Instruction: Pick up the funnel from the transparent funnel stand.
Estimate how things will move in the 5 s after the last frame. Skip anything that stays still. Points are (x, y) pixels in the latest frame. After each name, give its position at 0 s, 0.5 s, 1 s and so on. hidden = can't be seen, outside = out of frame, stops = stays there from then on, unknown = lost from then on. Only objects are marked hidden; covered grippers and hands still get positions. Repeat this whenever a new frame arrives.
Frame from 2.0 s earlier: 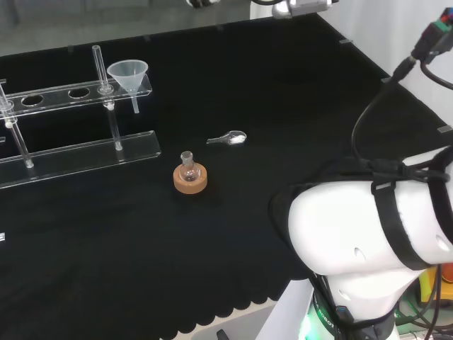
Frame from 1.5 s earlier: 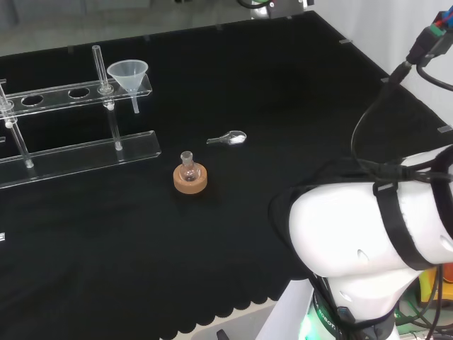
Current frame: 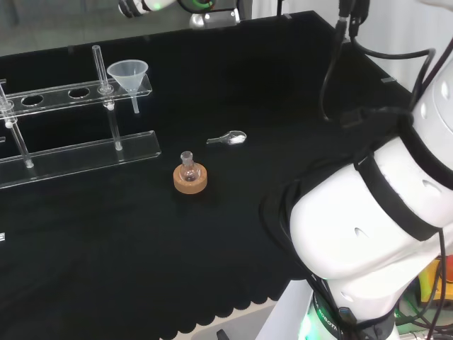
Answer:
robot's hand: outside outside (113, 2) (102, 15) (97, 28) (93, 37) (95, 40) (99, 47) (99, 55) (106, 66) (106, 64)

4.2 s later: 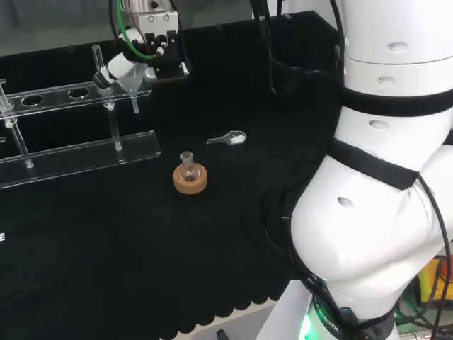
robot's hand: (101, 60) (107, 66) (105, 64) (103, 64) (101, 65) (111, 71) (114, 73) (111, 72) (111, 71) (110, 68) (108, 67)

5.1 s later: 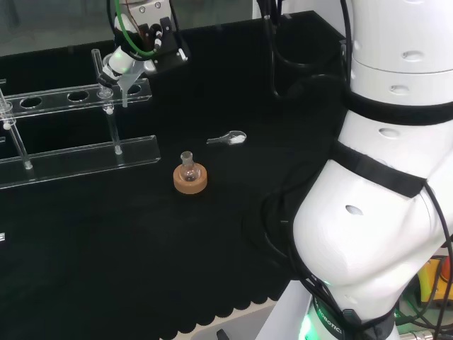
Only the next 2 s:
translucent plastic funnel: (126, 71) (128, 63) (130, 55) (131, 44) (126, 35)
robot's hand: (107, 65) (114, 61) (118, 51) (120, 41) (115, 32)

